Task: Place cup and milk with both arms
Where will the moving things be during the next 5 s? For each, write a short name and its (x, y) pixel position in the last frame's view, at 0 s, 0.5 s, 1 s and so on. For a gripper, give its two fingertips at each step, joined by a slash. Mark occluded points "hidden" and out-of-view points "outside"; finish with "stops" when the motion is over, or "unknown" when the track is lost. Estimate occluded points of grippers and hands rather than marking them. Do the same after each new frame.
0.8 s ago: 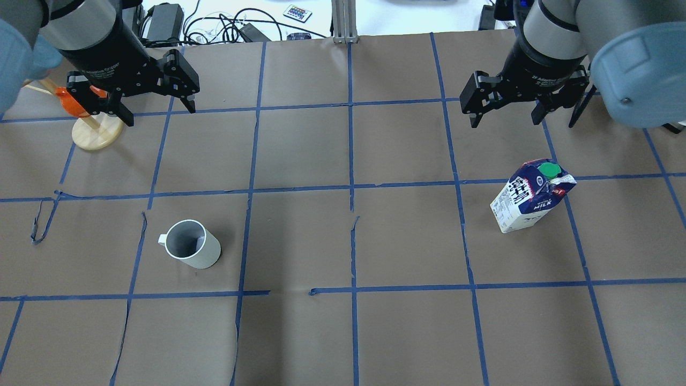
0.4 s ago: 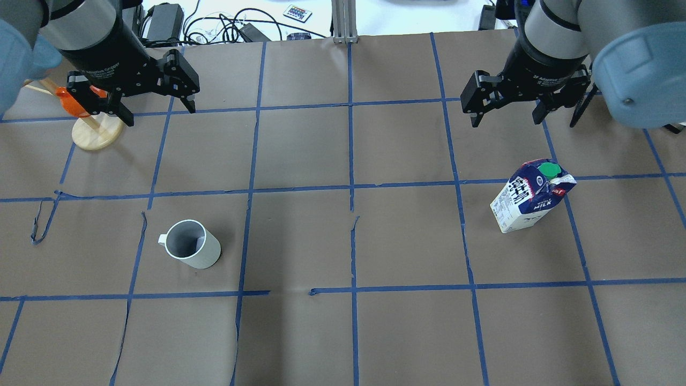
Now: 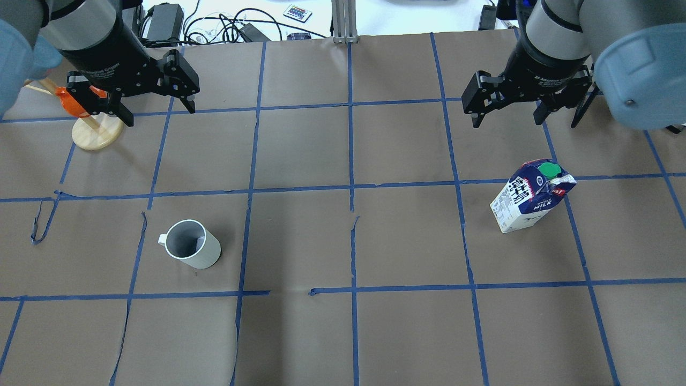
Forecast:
white mug: (192, 243) (192, 243) (192, 243) (192, 243) (192, 243) (192, 243) (192, 243) (196, 242) (217, 234) (237, 226) (262, 221)
robot's left gripper: (135, 122)/(191, 109) (135, 122)/(191, 110) (135, 124)/(192, 111) (141, 130)/(196, 118) (153, 161)/(205, 154) (173, 219)/(220, 214) (186, 238)/(228, 234) (204, 240)/(219, 239) (204, 231)/(206, 231) (216, 214)/(218, 213) (280, 204)/(282, 203)
robot's right gripper: (477, 122)/(534, 120) (479, 122)/(536, 120) (482, 122)/(539, 119) (484, 122)/(541, 119) (494, 121)/(552, 118) (536, 138)/(590, 130) (556, 163)/(604, 152) (530, 171)/(576, 166) (524, 183)/(569, 177) (527, 181)/(563, 176) (537, 170)/(555, 167)

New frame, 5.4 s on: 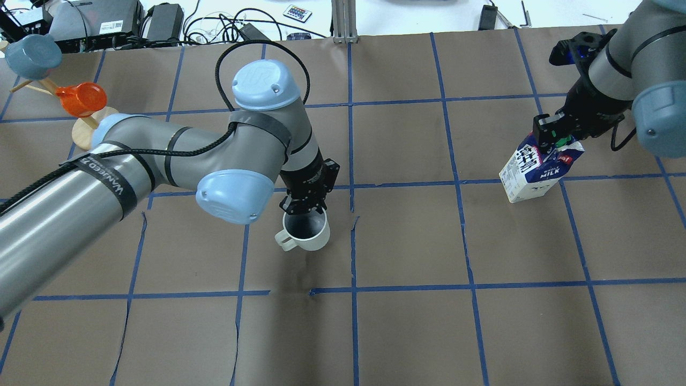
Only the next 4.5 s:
white mug: (305, 228) (343, 248) (350, 250) stops
blue and white milk carton: (539, 167) (535, 151) (512, 148) (475, 159) (449, 177) (424, 196) (399, 216) (394, 224) stops
robot's left gripper: (319, 209)/(320, 208) (359, 229)/(360, 227) (361, 235)/(365, 230) (346, 228)/(368, 198) (295, 184)/(331, 154) (197, 153)/(247, 131) (137, 133)/(194, 122) (133, 132)/(190, 121) stops
robot's right gripper: (542, 150)/(560, 147) (541, 131)/(559, 129) (514, 128)/(533, 127) (473, 138)/(492, 138) (433, 162)/(452, 163) (405, 189)/(423, 191) (389, 200)/(407, 202) (384, 209)/(405, 210) (373, 183)/(421, 186) (419, 114)/(472, 119)

